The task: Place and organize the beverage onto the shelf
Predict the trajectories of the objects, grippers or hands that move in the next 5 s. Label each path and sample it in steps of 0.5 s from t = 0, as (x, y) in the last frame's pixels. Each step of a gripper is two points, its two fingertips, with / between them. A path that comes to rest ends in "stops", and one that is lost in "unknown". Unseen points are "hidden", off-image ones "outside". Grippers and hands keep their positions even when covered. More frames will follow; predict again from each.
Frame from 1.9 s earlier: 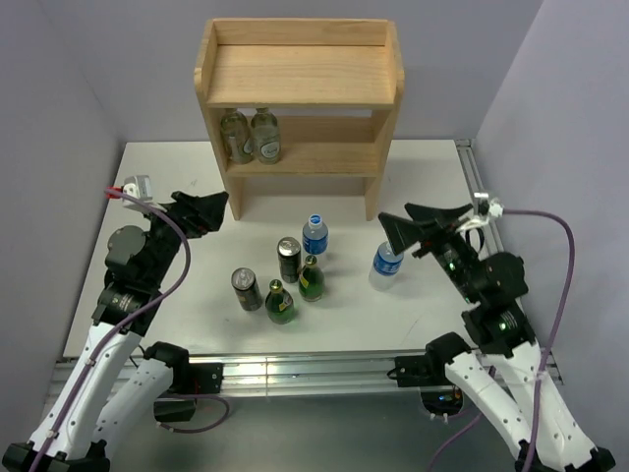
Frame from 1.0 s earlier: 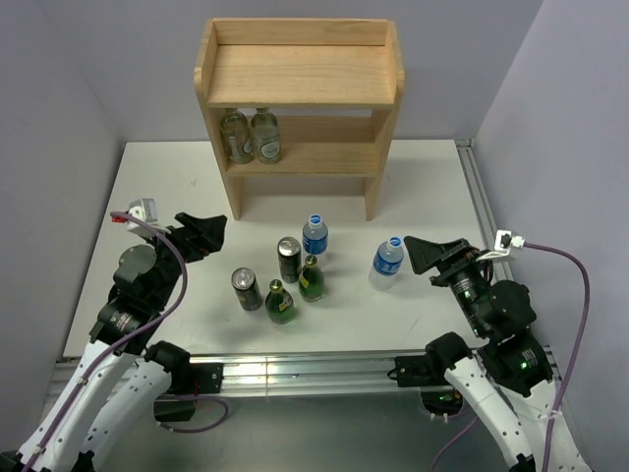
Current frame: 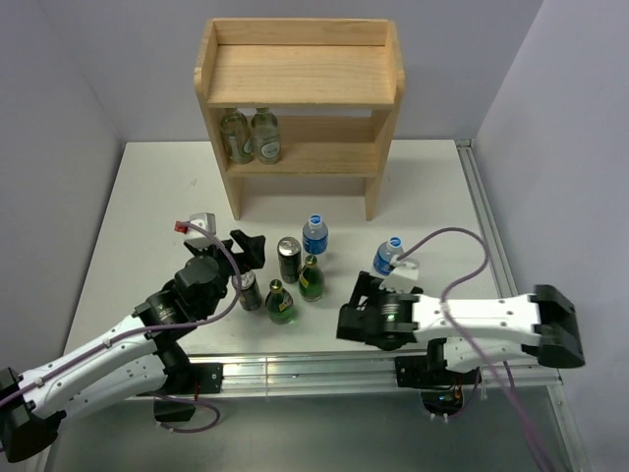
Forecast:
blue-label plastic bottle: (386, 264) (386, 264) (382, 257) (380, 248) (383, 239) (372, 227) (364, 179) (385, 68) (354, 42) (365, 39) (376, 37)
robot's left gripper: (231, 240)/(262, 236) (232, 254)/(263, 252) (229, 253)/(259, 251) (224, 256)/(254, 252) (222, 255)/(252, 251) (221, 256)/(251, 251) (214, 252)/(245, 245) (209, 251)/(240, 243) stops
robot's right gripper: (360, 293)/(395, 304) (371, 278)/(400, 292) (364, 260)/(393, 274) (366, 248)/(393, 265) (375, 252)/(389, 261) (367, 258)/(383, 266) (343, 209)/(365, 215) (367, 89)/(395, 97) (342, 76)/(368, 78) (365, 64)/(390, 69) (357, 59)/(392, 69)

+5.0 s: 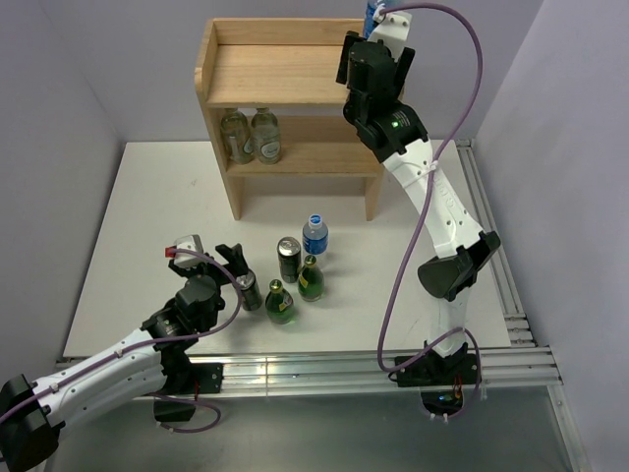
robot's right gripper: (357, 59)/(392, 69) (354, 60)/(390, 71) (353, 74)/(389, 86) (362, 114)/(399, 126) (316, 250)/(348, 244) (310, 299)/(339, 292) (296, 303)/(327, 295) (296, 281)/(327, 278) (297, 277)/(325, 275) (301, 270)/(330, 269) (303, 267)/(329, 266)

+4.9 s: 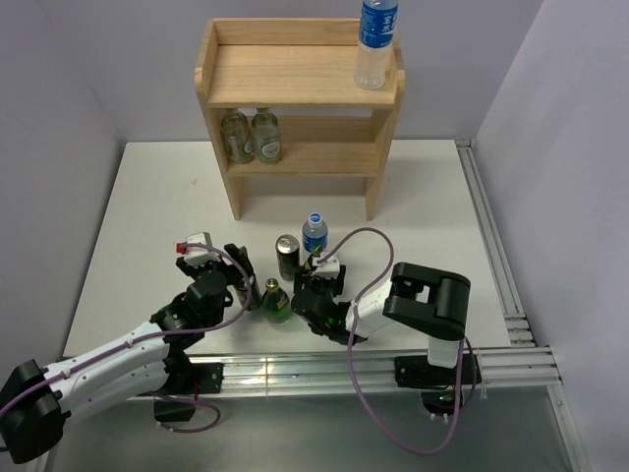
green glass bottle: (314, 269) (316, 271) (306, 228) (323, 174) (344, 164) (354, 154) (356, 143) (357, 136) stops
robot's right gripper: (302, 267)/(328, 266) (303, 273)/(331, 274) (299, 230)/(331, 236) (319, 185)/(351, 187) (334, 176)/(368, 169) (338, 179)/(368, 179) (337, 160)/(366, 162) (342, 149)/(371, 153) (346, 135)/(373, 141) (344, 128)/(371, 135) (345, 129)/(371, 137)

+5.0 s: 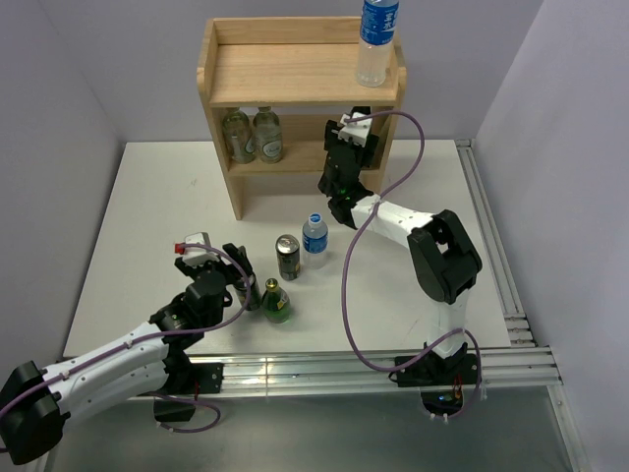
blue-label plastic bottle: (314, 241) (314, 241) (314, 241) (314, 241) (314, 241) (314, 242) (314, 247) (313, 251) (310, 270) (308, 282) (308, 284)
robot's right gripper: (345, 129)/(371, 137) (345, 130)/(371, 139) (343, 132)/(369, 141) (341, 135)/(368, 144) (330, 151)/(359, 158) (331, 153)/(360, 162) (333, 166)/(362, 176) (334, 207)/(364, 212) (347, 220)/(379, 228) (312, 273)/(345, 272) (295, 307)/(327, 307)

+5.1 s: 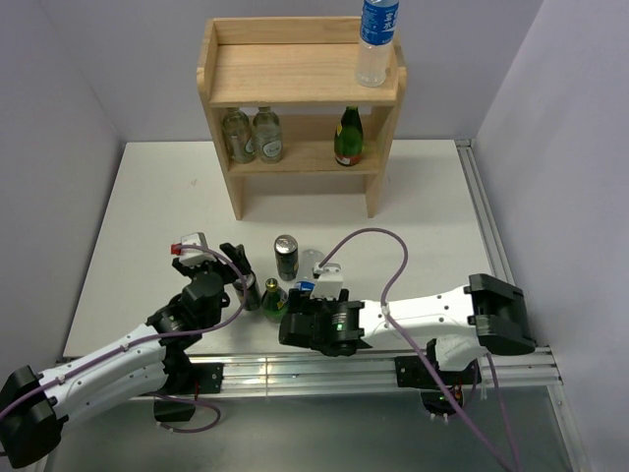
blue-label plastic bottle: (308, 284) (308, 284) (309, 283) (319, 282) (326, 277) hidden hidden hidden (329, 267) (329, 267) (329, 262)
robot's right gripper: (293, 313)/(325, 313) (289, 321)/(320, 322) (298, 322)/(312, 323) (305, 319)/(317, 320) (317, 299)/(331, 302) (323, 290)/(336, 292) (327, 265)/(337, 267) (312, 259)/(343, 264) (328, 301)/(363, 297) (313, 284)/(346, 280) (308, 272)/(339, 270)

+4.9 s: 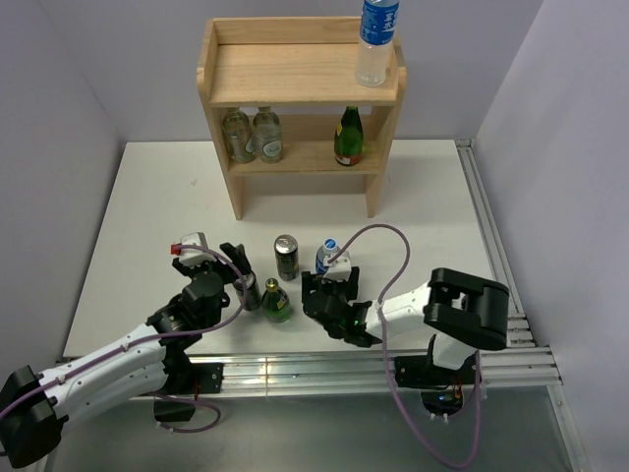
blue-label plastic bottle: (328, 265) (334, 247) (332, 201) (337, 104) (323, 57) (325, 37) (338, 32) (340, 32) (337, 35) (339, 38) (340, 39)
robot's right gripper: (308, 276)/(339, 273) (323, 256)/(337, 257) (314, 233)/(336, 233) (299, 93)/(330, 97) (301, 73)/(329, 72) (316, 58)/(343, 59) (325, 50)/(351, 51) (317, 47)/(357, 50) (314, 57)/(356, 60) (319, 78)/(361, 82) (313, 157)/(358, 158)

